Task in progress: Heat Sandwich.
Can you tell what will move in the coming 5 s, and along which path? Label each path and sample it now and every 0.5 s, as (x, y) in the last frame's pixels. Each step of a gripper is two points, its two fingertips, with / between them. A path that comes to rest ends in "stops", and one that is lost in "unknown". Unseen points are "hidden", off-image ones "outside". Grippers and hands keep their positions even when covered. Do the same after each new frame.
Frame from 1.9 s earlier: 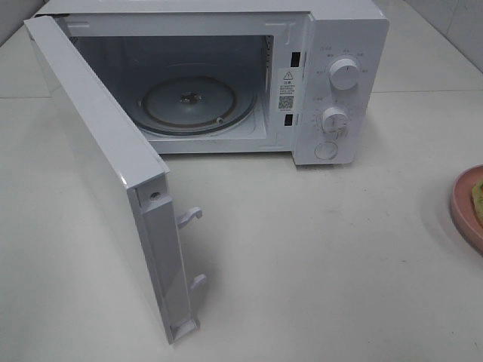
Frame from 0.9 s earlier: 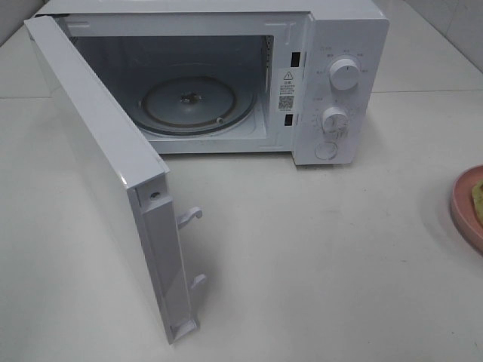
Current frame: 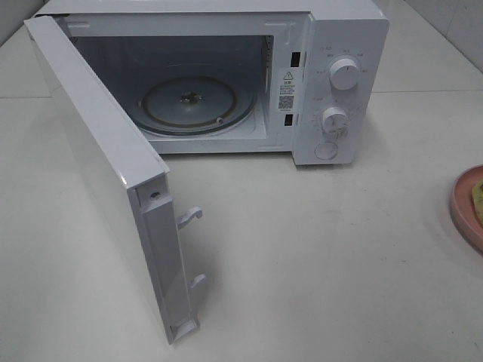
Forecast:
white microwave door: (106, 169) (106, 169) (106, 169) (106, 169) (106, 169) (106, 169) (106, 169) (113, 166) (147, 146) (173, 118) (178, 98)
black robot gripper: outside outside outside outside outside outside outside (54, 138)/(61, 180) (125, 131)/(141, 173) (189, 112)/(216, 148) (233, 92)/(267, 123)

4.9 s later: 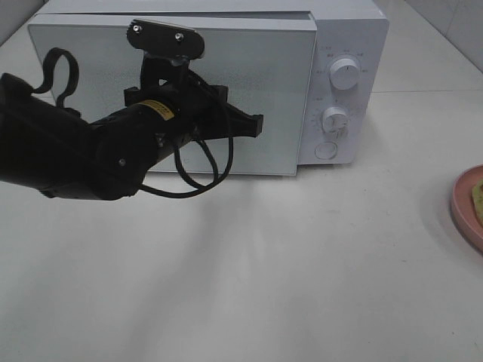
black robot gripper: (227, 94)/(261, 125) (254, 87)/(291, 115) (257, 86)/(293, 114) (260, 84)/(295, 112) (267, 96)/(298, 124) (282, 128)/(303, 156) (297, 160)/(307, 187) (212, 164)/(225, 209) (80, 162)/(97, 195) (1, 160)/(20, 187) outside

